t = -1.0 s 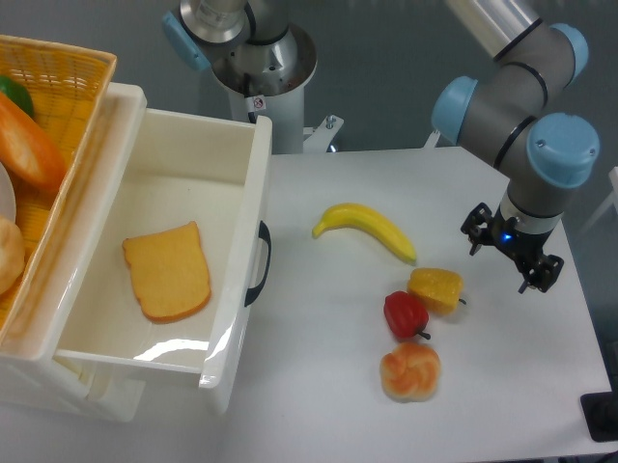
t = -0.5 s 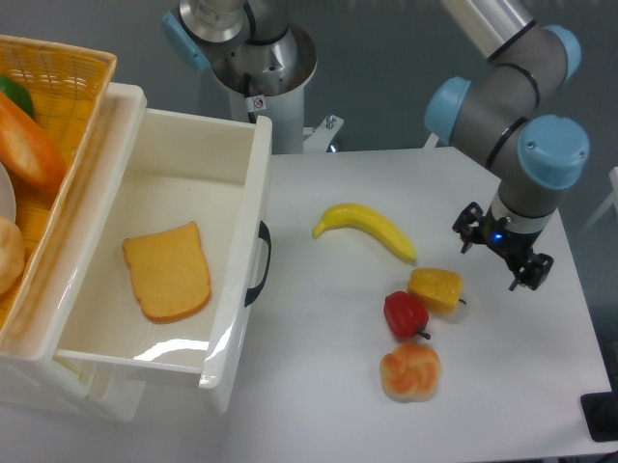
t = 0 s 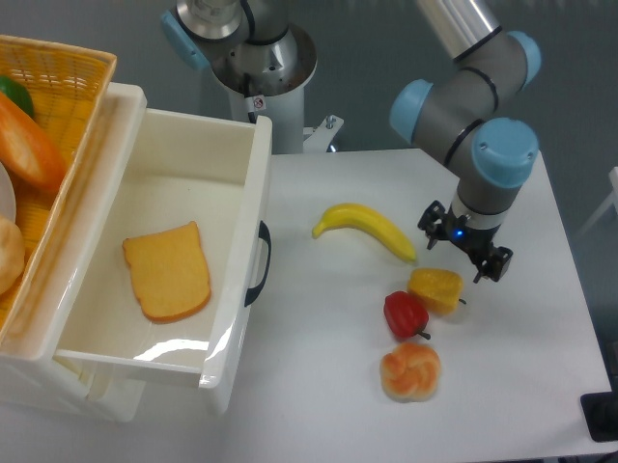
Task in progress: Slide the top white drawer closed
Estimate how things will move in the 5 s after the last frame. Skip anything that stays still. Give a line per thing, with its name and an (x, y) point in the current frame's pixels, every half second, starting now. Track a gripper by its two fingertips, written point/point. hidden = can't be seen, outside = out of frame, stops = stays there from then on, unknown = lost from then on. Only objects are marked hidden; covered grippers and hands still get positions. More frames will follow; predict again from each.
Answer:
top white drawer: (166, 251) (166, 251) (166, 251) (166, 251) (166, 251) (165, 251) (147, 247) (116, 243) (87, 243) (65, 241) (51, 243)
slice of toast: (168, 272) (168, 272) (168, 272) (168, 272) (168, 272) (168, 272) (151, 267) (118, 261) (93, 260) hidden hidden
gripper: (478, 274)/(436, 243) (431, 295)/(388, 277) (357, 293)/(357, 293) (310, 271)/(310, 271) (288, 274)/(288, 274) (269, 266)/(269, 266) (252, 257)/(252, 257) (217, 250)/(217, 250) (186, 251)/(186, 251) (160, 247)/(160, 247) (141, 247)/(141, 247)

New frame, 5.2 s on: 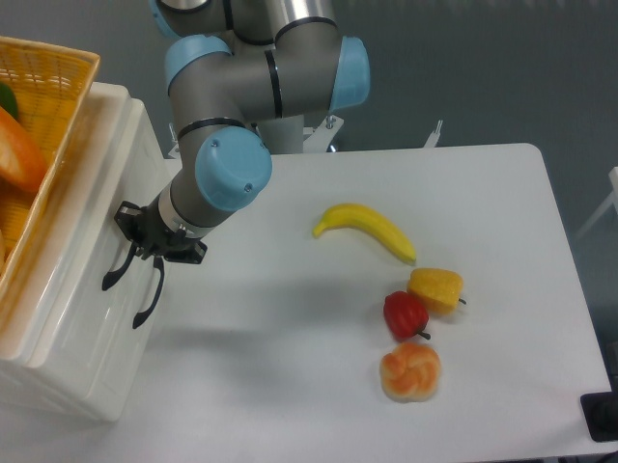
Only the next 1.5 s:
gripper: (141, 251)/(141, 251) (237, 275)/(182, 252) (393, 286)/(337, 270) (516, 271)/(462, 252)

